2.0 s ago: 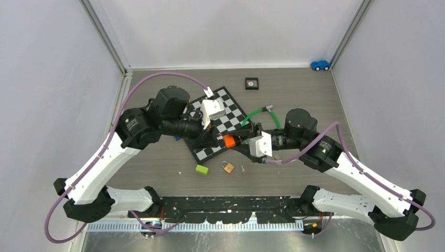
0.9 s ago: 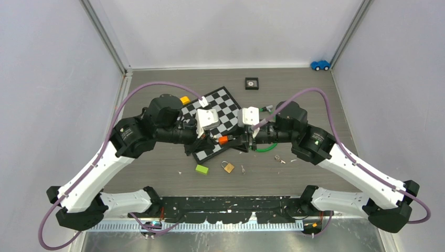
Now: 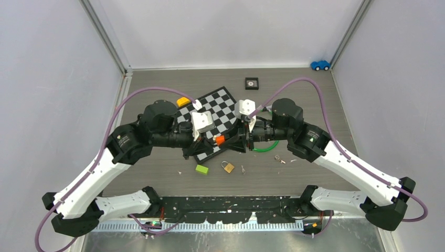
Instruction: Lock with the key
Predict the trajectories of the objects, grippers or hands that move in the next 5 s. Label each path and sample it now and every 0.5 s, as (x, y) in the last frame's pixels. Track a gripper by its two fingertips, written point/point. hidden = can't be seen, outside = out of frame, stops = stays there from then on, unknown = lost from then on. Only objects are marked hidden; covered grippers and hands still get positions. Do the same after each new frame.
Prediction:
orange and black padlock: (220, 140) (215, 140) (211, 141) (208, 141) (207, 142) (207, 143) (207, 147) (209, 152) (214, 150) (221, 145) (227, 141)
robot's left gripper: (214, 148)/(214, 149) (211, 148)/(212, 149) (207, 149)/(207, 151) (205, 150)/(205, 151) (203, 151)/(204, 153) (205, 152)/(206, 154) (207, 159)/(208, 160) (209, 164)/(210, 166) (213, 161)/(213, 162) (219, 155)/(219, 156) (224, 149)/(225, 151)
robot's right gripper: (219, 145)/(220, 137) (214, 145)/(215, 138) (209, 147)/(209, 140) (205, 147)/(207, 141) (203, 149)/(205, 142) (203, 150)/(204, 143) (202, 158)/(202, 151) (204, 163)/(203, 157) (207, 160)/(206, 151) (213, 155)/(214, 140) (220, 153)/(221, 137)

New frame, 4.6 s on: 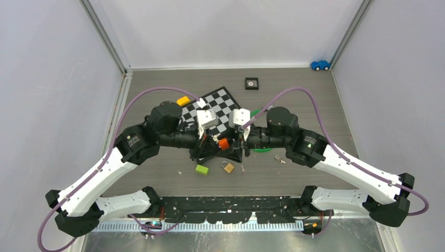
orange and black padlock: (223, 144) (229, 140) (234, 136) (235, 135) (235, 136) (235, 138) (236, 142) (235, 144) (232, 145) (226, 145) (219, 150)
black-headed keys: (238, 146) (244, 136) (248, 130) (249, 128) (250, 129) hidden hidden hidden hidden hidden hidden
robot's left gripper: (221, 152)/(222, 153) (226, 148)/(226, 150) (229, 145)/(230, 146) (231, 143)/(231, 145) (232, 146)/(232, 147) (231, 147)/(231, 149) (230, 148)/(231, 150) (229, 148)/(229, 150) (226, 151)/(227, 153) (223, 152)/(223, 153) (218, 155)/(218, 157)
robot's right gripper: (216, 155)/(217, 139) (222, 152)/(223, 136) (229, 146)/(231, 131) (234, 143)/(236, 128) (236, 142)/(237, 126) (236, 141)/(237, 130) (240, 144)/(240, 134) (242, 146)/(242, 139) (237, 147)/(237, 140) (231, 147)/(231, 140) (224, 151)/(224, 144)

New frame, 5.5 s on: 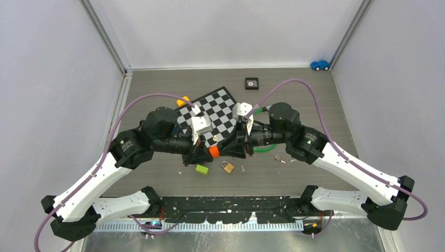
orange and black padlock: (214, 152) (218, 149) (224, 143) (222, 152) (221, 158) (221, 159) (221, 159) (221, 159) (221, 158) (227, 158) (235, 158)
black-headed keys: hidden hidden (241, 138) (239, 150) (238, 158) (238, 160) (238, 161) (244, 160) (255, 158) (259, 162) (259, 169)
robot's left gripper: (215, 158)/(215, 159) (217, 155)/(218, 157) (224, 147)/(224, 149) (219, 156)/(220, 158) (219, 164)/(219, 165) (219, 164)/(219, 165) (219, 164)/(219, 165) (220, 162)/(220, 164) (217, 163)/(218, 164) (221, 158)/(222, 159) (234, 160)/(235, 160)
robot's right gripper: (218, 153)/(218, 147) (221, 153)/(223, 143) (230, 154)/(234, 138) (246, 157)/(249, 140) (238, 161)/(238, 148) (236, 156)/(237, 153) (236, 156)/(236, 156) (240, 155)/(240, 155) (253, 152)/(253, 152) (259, 151)/(259, 151) (258, 157)/(258, 157)

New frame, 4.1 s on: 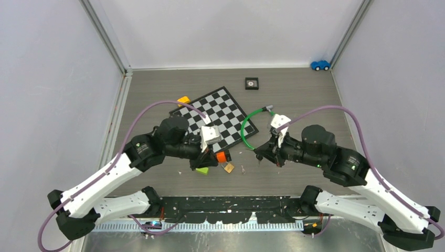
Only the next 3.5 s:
orange and black padlock: (220, 157) (229, 158) (237, 158) (246, 159) stops
black-headed keys: (259, 157) (259, 164) (259, 171) (259, 178) stops
robot's left gripper: (218, 162)/(218, 163) (225, 158)/(225, 159) (236, 164)/(237, 164) (237, 158)/(245, 164) (220, 134)/(234, 144) (171, 129)/(193, 131) (154, 140)/(176, 141) unknown
robot's right gripper: (256, 149)/(256, 149) (260, 155)/(260, 155) (258, 156)/(258, 156) (256, 157)/(266, 156) (258, 145)/(275, 144) (272, 122)/(288, 130) (297, 127)/(310, 138) unknown

